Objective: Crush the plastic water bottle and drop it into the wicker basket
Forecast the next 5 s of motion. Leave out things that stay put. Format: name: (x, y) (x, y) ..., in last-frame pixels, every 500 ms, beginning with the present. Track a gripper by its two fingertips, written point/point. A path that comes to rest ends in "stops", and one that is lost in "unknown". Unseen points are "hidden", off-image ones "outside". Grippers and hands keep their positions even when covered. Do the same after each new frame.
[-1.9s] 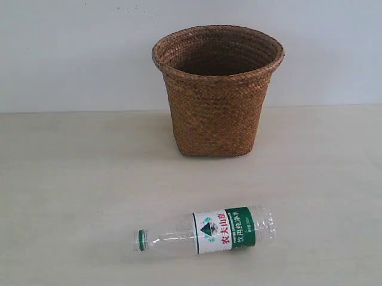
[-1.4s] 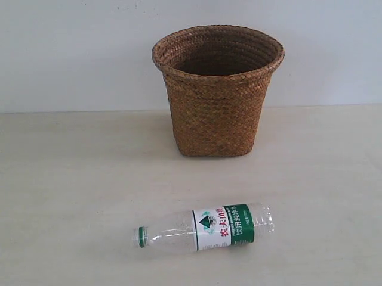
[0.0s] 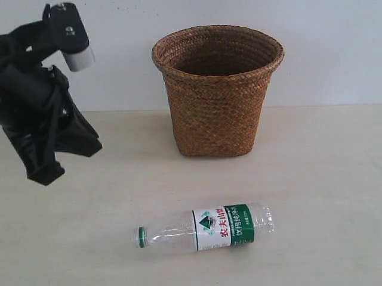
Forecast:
clear plastic water bottle: (206, 228) (209, 242) (206, 228) (207, 229) (207, 231) (207, 231) (206, 230) (205, 229) (205, 222) (205, 219) (205, 219)
robot's left gripper: (94, 142)/(96, 149) (120, 188)/(114, 250) (143, 221)/(139, 277) (145, 224)/(147, 255) (145, 229)/(146, 256) (145, 224)/(147, 245) (145, 223)/(145, 245) (144, 225)/(144, 247) (144, 224)/(144, 246) (146, 212)/(145, 233) (146, 211)/(145, 233)
robot's right gripper: outside outside outside outside outside outside outside outside outside (364, 131)/(364, 131) (263, 178)/(264, 178)

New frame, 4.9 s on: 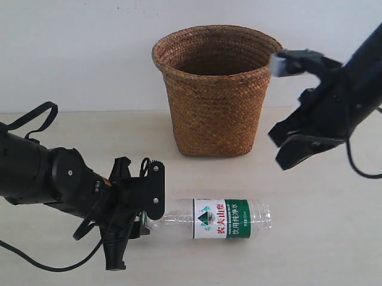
clear plastic water bottle: (205, 219) (204, 219) (204, 221) (202, 225) (203, 227) (204, 224) (203, 222) (202, 223) (200, 225) (200, 223) (204, 218)
robot's right gripper: (278, 166)/(278, 166) (237, 194)/(237, 194) (234, 214)/(234, 214) (233, 235)/(233, 235) (233, 229)/(233, 229) (232, 216)/(232, 216) (194, 206)/(194, 205) (186, 220)/(186, 220) (185, 237)/(185, 237) (180, 241)/(180, 241) (181, 204)/(181, 204)

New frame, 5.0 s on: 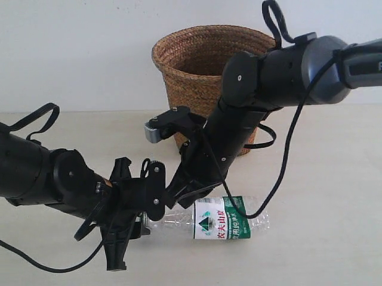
clear plastic water bottle: (204, 218) (204, 219) (202, 221) (200, 222) (199, 226) (198, 231) (199, 231) (200, 229) (202, 218) (203, 213) (204, 220)
robot's left gripper: (146, 211)/(146, 232) (146, 212)/(146, 233) (146, 214)/(145, 236) (144, 217)/(144, 239) (142, 219)/(141, 240) (143, 220)/(142, 242) (144, 221)/(143, 242) (144, 221)/(143, 243) (147, 214)/(147, 236) (147, 218)/(147, 239) (147, 218)/(147, 239)
robot's right gripper: (181, 204)/(181, 204) (192, 221)/(192, 221) (196, 217)/(196, 217) (192, 230)/(192, 230) (188, 236)/(188, 236) (187, 244)/(187, 244) (191, 242)/(191, 242) (200, 242)/(200, 242) (203, 216)/(203, 216) (221, 174)/(221, 174) (222, 194)/(222, 194)

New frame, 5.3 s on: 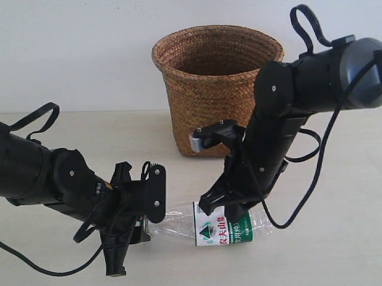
clear plastic water bottle: (205, 223) (205, 223) (205, 222) (206, 209) (206, 133) (190, 9) (201, 29) (212, 49) (216, 57) stops
robot's left gripper: (147, 218)/(147, 239) (147, 215)/(147, 236) (147, 217)/(147, 238) (148, 212)/(148, 234) (146, 144)/(150, 166) (140, 7)/(156, 29) (180, 11)/(197, 23) (174, 17)/(194, 27) (41, 13)/(43, 13) outside outside
robot's right gripper: (230, 219)/(230, 219) (234, 233)/(234, 233) (226, 177)/(227, 177) (286, 164)/(286, 164) (343, 189)/(343, 189) (340, 202)/(340, 202) (340, 202)/(340, 202) (336, 203)/(336, 203) stops

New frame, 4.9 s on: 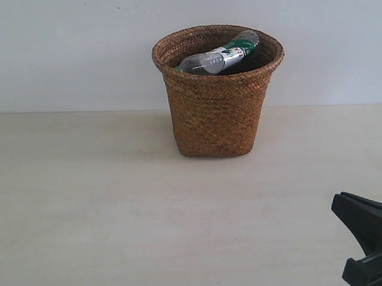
robot's right gripper: (336, 206)/(336, 206) (336, 206)/(336, 206) (336, 206)/(336, 206) (336, 206)/(336, 206) (336, 206)/(336, 206) (336, 206)/(336, 206) (336, 206)/(336, 206) (337, 202)/(337, 202) outside outside outside

